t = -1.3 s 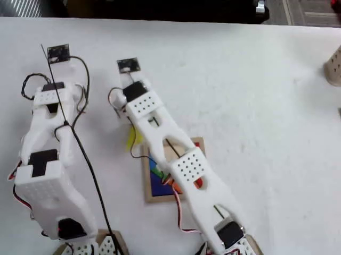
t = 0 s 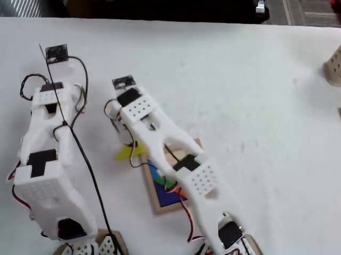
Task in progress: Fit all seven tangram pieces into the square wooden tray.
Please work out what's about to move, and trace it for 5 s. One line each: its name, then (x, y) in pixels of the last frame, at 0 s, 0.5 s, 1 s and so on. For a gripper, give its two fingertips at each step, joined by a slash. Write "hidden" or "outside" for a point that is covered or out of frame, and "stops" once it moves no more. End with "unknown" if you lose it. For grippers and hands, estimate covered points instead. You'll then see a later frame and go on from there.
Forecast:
yellow triangle tangram piece: (136, 147) (134, 148) (133, 148) (132, 149) hidden (135, 133) (134, 131) hidden hidden (136, 130) (144, 127)
right gripper: (133, 145)/(150, 131) (133, 152)/(148, 136) (133, 159)/(147, 141) (133, 166)/(145, 147) (136, 162)/(147, 144) (145, 140)/(158, 125) (151, 130)/(165, 118) (131, 143)/(148, 129) (116, 153)/(133, 139) (118, 153)/(134, 139) (138, 138)/(156, 126)

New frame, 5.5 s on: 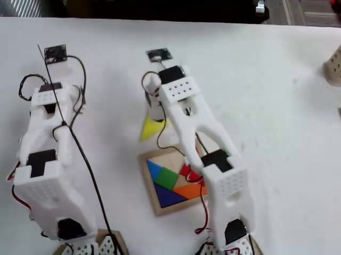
yellow triangle tangram piece: (155, 126) (155, 126) (155, 126) (155, 126) (154, 126) (153, 127) (154, 125) (155, 124) (166, 134) (175, 155) (170, 167)
right gripper: (159, 121)/(178, 113) (147, 125)/(170, 118) (147, 126)/(170, 118) (147, 126)/(169, 119) (146, 124)/(167, 118) (143, 126)/(161, 120) (145, 125)/(160, 120) (148, 123)/(158, 121) (160, 135)/(170, 132) (173, 159)/(181, 153) (174, 174)/(178, 165)

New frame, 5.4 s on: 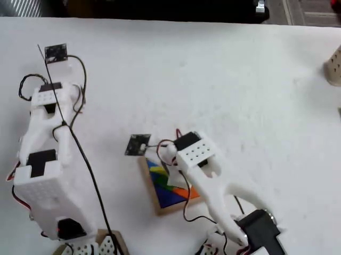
yellow triangle tangram piece: (169, 172) (169, 172) (170, 171) (171, 174) (172, 180) (172, 186) (172, 186) (172, 186) (172, 185) (176, 182) (180, 166)
left gripper: (67, 110)/(74, 110) (67, 110)/(74, 110) (67, 110)/(74, 110) (67, 110)/(74, 110) (67, 110)/(74, 110) (76, 118)/(82, 118) (115, 153)/(120, 155) (154, 188)/(158, 193) (163, 201)/(166, 206) (166, 190)/(170, 194) (168, 172)/(173, 176)
right gripper: (174, 178)/(178, 168) (174, 178)/(178, 168) (178, 176)/(181, 167) (178, 180)/(182, 170) (179, 183)/(186, 173) (193, 181)/(207, 170) (222, 185)/(238, 179) (250, 190)/(269, 188) stops

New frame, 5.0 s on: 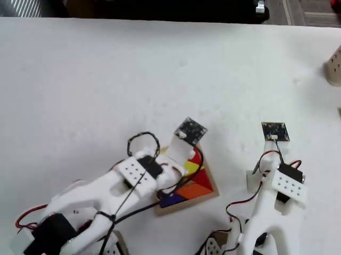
yellow triangle tangram piece: (180, 166) (175, 163) (170, 161) (170, 158) hidden hidden (170, 159) stops
left gripper: (168, 172)/(173, 176) (167, 171)/(171, 175) (172, 174)/(176, 178) (177, 168)/(181, 172) (169, 162)/(174, 165) (159, 166)/(164, 170) (153, 166)/(158, 170) (151, 160)/(156, 164) (150, 154)/(155, 157) (153, 154)/(159, 157) (142, 151)/(147, 154)

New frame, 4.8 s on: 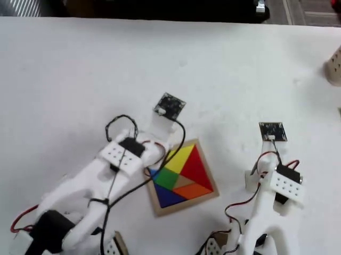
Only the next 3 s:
left gripper: (151, 153)/(157, 156) (127, 148)/(133, 150) (91, 164)/(97, 165) (81, 175)/(87, 175) (70, 187)/(77, 186) stops
right gripper: (249, 190)/(268, 189) (241, 189)/(260, 187) (233, 183)/(246, 182) (245, 189)/(255, 189) (256, 196)/(264, 196) (279, 208)/(286, 210) (279, 208)/(286, 210)

